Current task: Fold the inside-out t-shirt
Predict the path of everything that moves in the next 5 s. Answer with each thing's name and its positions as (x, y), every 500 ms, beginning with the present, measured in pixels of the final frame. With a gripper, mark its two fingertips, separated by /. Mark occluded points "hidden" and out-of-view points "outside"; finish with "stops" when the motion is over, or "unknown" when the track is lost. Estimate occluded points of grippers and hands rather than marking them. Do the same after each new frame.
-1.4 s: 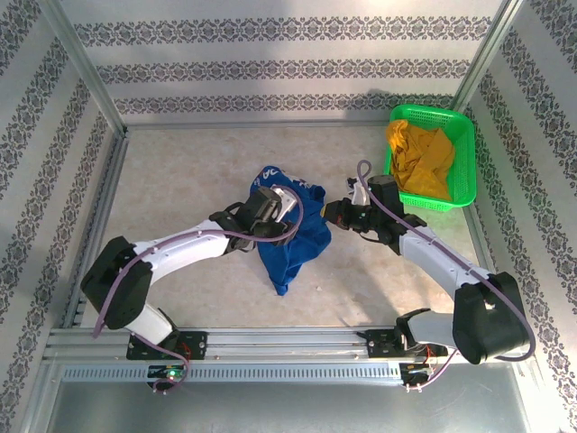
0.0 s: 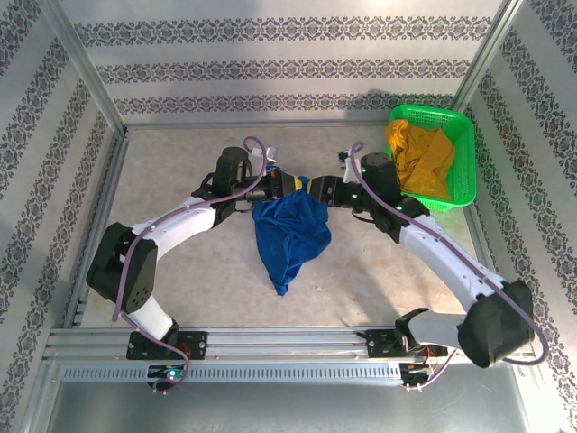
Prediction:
blue t-shirt: (290, 226) (303, 210) (315, 195) (325, 183) (327, 184) (330, 176) (344, 145) (346, 131) (319, 121) (305, 128) (286, 185)
robot's left gripper: (300, 185)/(300, 185) (299, 181)/(299, 181) (266, 167)/(273, 162) (262, 225)/(274, 223) (274, 230)/(289, 231) (280, 242)/(295, 241) (298, 230)/(299, 230) (221, 120)/(221, 120) (149, 71)/(149, 71) (136, 83)/(136, 83) (180, 113)/(183, 110)
robot's right gripper: (309, 186)/(319, 187) (299, 188)/(310, 190) (327, 140)/(327, 141) (345, 95)/(345, 95) (346, 99)/(346, 99) (350, 93)/(350, 93) (369, 4)/(369, 4) (407, 3)/(408, 3) (430, 19)/(430, 19) (419, 27)/(420, 27) (339, 72)/(339, 72)

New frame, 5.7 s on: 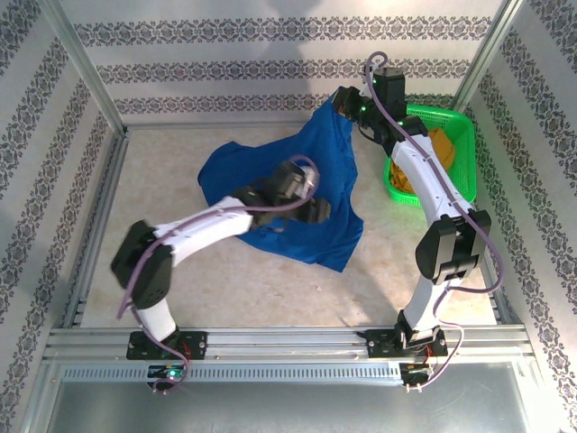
blue t-shirt: (291, 189) (290, 181) (289, 174) (290, 165) (295, 153) (296, 142) (285, 132) (273, 123) (256, 100) (248, 113) (266, 197)
robot's left gripper: (307, 205)/(324, 209) (345, 228)/(361, 241) (341, 238)/(344, 240) (218, 47)/(219, 47) (199, 26)/(199, 26) (189, 38)/(189, 37) (160, 7)/(161, 6) outside (175, 31)/(175, 31) (162, 11)/(162, 11) (297, 223)/(300, 223)
robot's right gripper: (337, 99)/(338, 99) (335, 101)/(335, 101) (334, 99)/(334, 100) (396, 49)/(396, 50) (491, 2)/(491, 2) (398, 45)/(398, 45) (353, 24)/(353, 24) outside (342, 56)/(342, 56) (311, 28)/(311, 29) (336, 121)/(346, 133)

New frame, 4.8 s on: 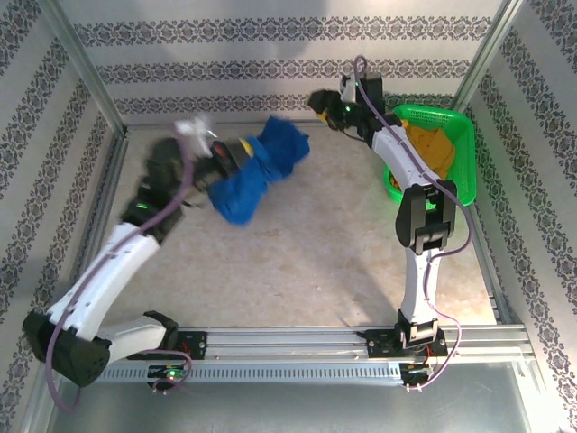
blue t-shirt: (259, 170) (272, 224) (272, 224) (272, 224) (273, 220) (279, 199) (283, 170) (281, 198) (281, 215) (283, 213) (292, 208)
robot's left gripper: (249, 144)/(249, 144) (315, 200)/(330, 202) (213, 162)/(230, 153) (211, 156)/(230, 151) (207, 158)/(226, 156) (197, 130)/(197, 130) (181, 163)/(181, 163) (190, 221)/(200, 213) (193, 229)/(208, 222) (185, 242)/(201, 236) (189, 238)/(195, 236)
robot's right gripper: (310, 101)/(318, 111) (348, 121)/(360, 131) (329, 243)/(346, 251) (322, 256)/(339, 264) (323, 259)/(330, 262) (347, 170)/(347, 171) (368, 173)/(368, 174) (361, 186)/(372, 196) (323, 217)/(340, 224) (320, 235)/(331, 239) (367, 224)/(367, 225)

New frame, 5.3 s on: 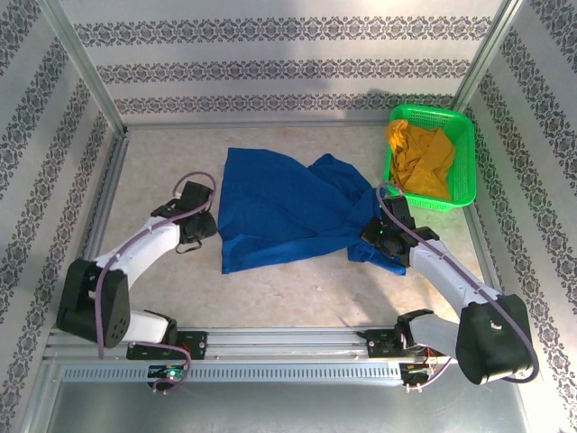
blue t-shirt: (299, 211) (299, 211) (304, 208) stops
robot's left gripper: (197, 232)/(209, 228) (210, 260)/(229, 257) (195, 258)/(213, 253) (184, 247)/(202, 240) (235, 264)/(254, 258) (254, 266)/(265, 261) (251, 265)/(261, 260) (250, 265)/(251, 265) (234, 256)/(234, 256) (207, 232)/(207, 232) (214, 160)/(215, 160)
robot's right gripper: (368, 234)/(369, 235) (368, 232)/(368, 232) (384, 213)/(384, 214) (390, 212)/(390, 212) (386, 217)/(386, 218) (382, 219)/(382, 220) (380, 217)/(381, 218) (380, 217)/(381, 217) (390, 215)/(390, 215) (398, 215)/(398, 216) (387, 208)/(388, 208)

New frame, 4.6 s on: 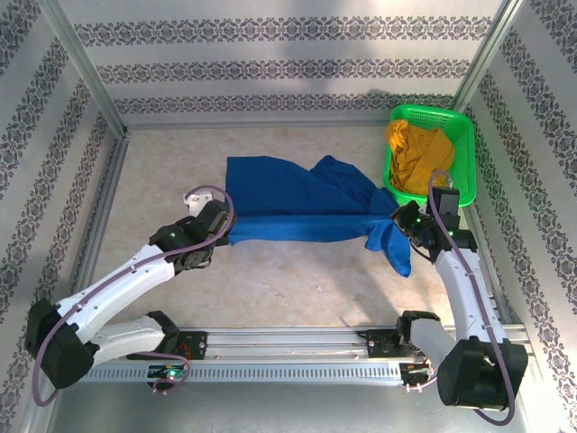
blue t-shirt: (310, 204) (307, 207) (303, 209) (300, 212) (297, 213) (294, 213) (292, 209) (296, 184) (301, 153) (305, 137) (314, 118)
robot's left gripper: (210, 225)/(210, 225) (216, 138)/(216, 138) (218, 243)/(218, 243) (202, 234)/(202, 234) (180, 223)/(180, 223) (182, 222)/(182, 222) (181, 219)/(181, 219) (157, 135)/(157, 135) (124, 65)/(124, 64) (114, 25)/(115, 24) (109, 39)/(109, 39)
robot's right gripper: (397, 216)/(397, 217) (390, 192)/(391, 192) (385, 226)/(386, 226) (375, 210)/(387, 222) (380, 248)/(394, 260) (370, 273)/(382, 283) (372, 258)/(373, 259) (440, 97)/(440, 97) (527, 19)/(527, 20) (519, 25)/(519, 25) (546, 5)/(546, 6)

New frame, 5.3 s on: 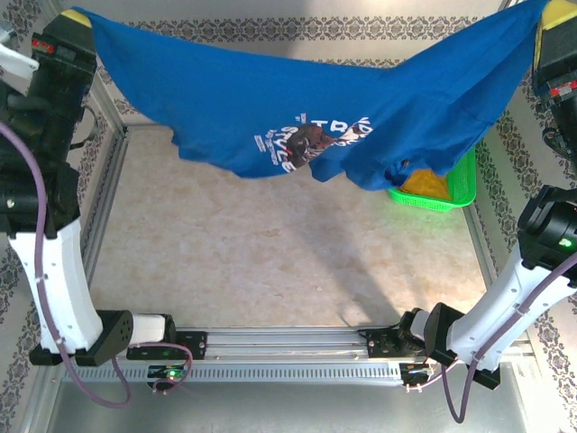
blue t-shirt: (320, 106) (287, 133) (293, 66) (295, 123) (294, 203) (285, 226) (285, 225) (284, 222) stops
robot's left gripper: (82, 15)/(83, 15) (160, 26)/(160, 26) (147, 8)/(147, 7) (177, 115)/(177, 115) (185, 212)/(185, 212) (176, 237)/(176, 237) (173, 240)/(173, 240) (168, 233)/(169, 233) (170, 215)/(179, 207) (170, 213)/(181, 201) (181, 246)/(192, 233)
robot's right gripper: (555, 4)/(555, 5) outside outside (383, 162)/(384, 163) (376, 272)/(377, 273) (378, 276)/(379, 276) (376, 279)/(376, 279) (368, 254)/(368, 255) (355, 210)/(365, 220) (371, 238)/(383, 248) (374, 249)/(375, 250)

